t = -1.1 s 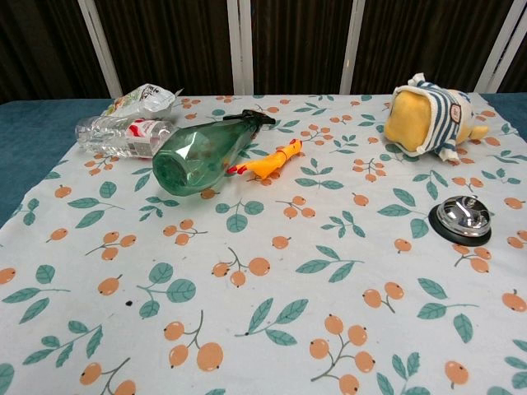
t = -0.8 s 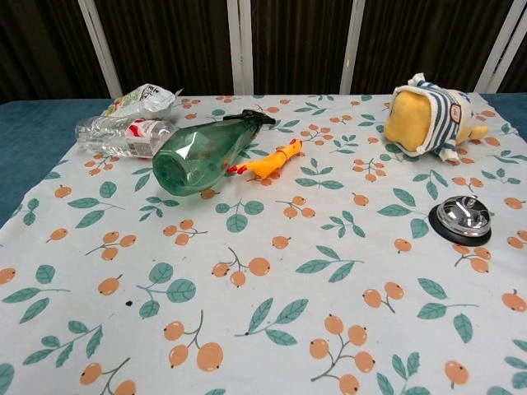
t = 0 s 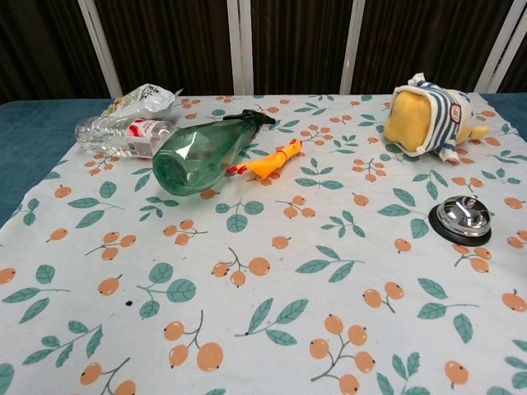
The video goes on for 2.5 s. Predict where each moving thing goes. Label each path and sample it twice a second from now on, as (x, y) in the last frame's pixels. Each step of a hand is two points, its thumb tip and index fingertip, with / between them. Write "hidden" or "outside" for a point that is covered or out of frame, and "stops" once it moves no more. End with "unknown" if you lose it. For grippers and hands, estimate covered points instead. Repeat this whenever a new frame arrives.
robot hand: outside (525, 146)/(493, 110) (490, 177)/(429, 148) (462, 188)/(412, 162) (458, 191)/(407, 165) (477, 128)/(415, 95)

